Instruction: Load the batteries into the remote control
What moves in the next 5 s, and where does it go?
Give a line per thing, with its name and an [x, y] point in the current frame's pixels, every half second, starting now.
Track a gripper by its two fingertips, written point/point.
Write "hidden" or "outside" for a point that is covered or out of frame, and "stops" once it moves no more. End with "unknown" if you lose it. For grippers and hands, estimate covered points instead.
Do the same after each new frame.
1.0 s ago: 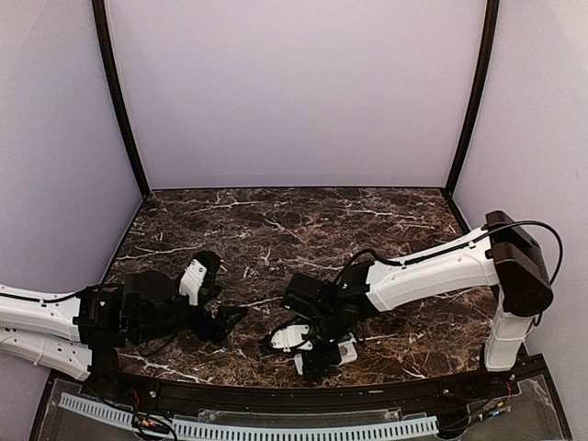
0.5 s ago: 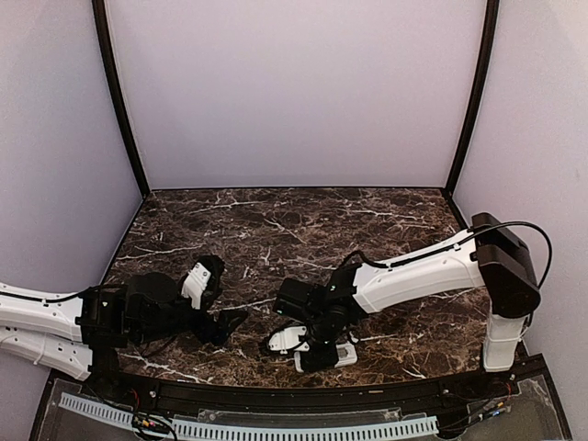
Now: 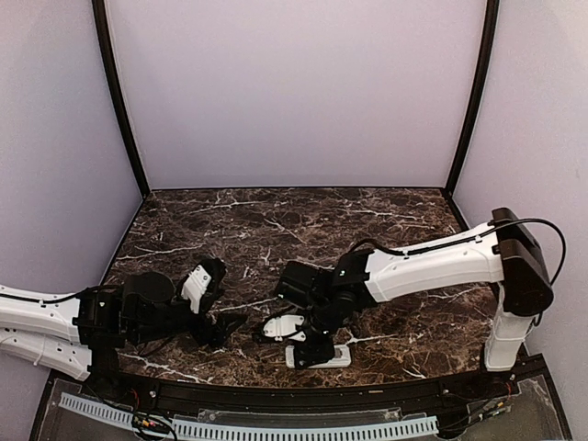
white remote control: [318, 356] [295, 299] [283, 288] [277, 287] [277, 286] [276, 285] [275, 284] [274, 282] [275, 285] [272, 295] [268, 323]
robot's left gripper: [224, 293]/[246, 317] [245, 292]/[260, 323] [273, 279]/[283, 318] [281, 277]/[287, 305] [281, 278]/[286, 303] [280, 277]/[286, 302] [278, 275]/[285, 299] [277, 275]/[284, 300] [276, 279]/[283, 303] [271, 275]/[284, 293] [256, 318]/[271, 333]
robot's right gripper: [298, 365]/[297, 347] [275, 297]/[279, 279] [263, 285]/[266, 266] [257, 285]/[259, 264] [257, 286]/[258, 264] [270, 264]/[279, 236] [283, 274]/[283, 274] [295, 277]/[295, 277] [288, 296]/[288, 295] [325, 262]/[325, 262] [343, 273]/[344, 273]

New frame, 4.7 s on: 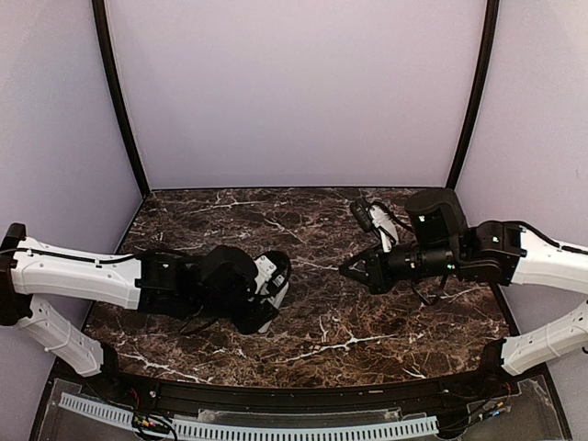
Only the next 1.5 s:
white remote control: [272, 305] [265, 340] [263, 351] [264, 352]
robot's left gripper: [261, 298]/[276, 313] [254, 338]/[267, 353] [256, 344]/[272, 369] [270, 315]/[292, 344]
robot's right gripper: [341, 269]/[341, 269] [344, 281]/[345, 281] [345, 285]/[347, 284] [346, 272]/[377, 261]

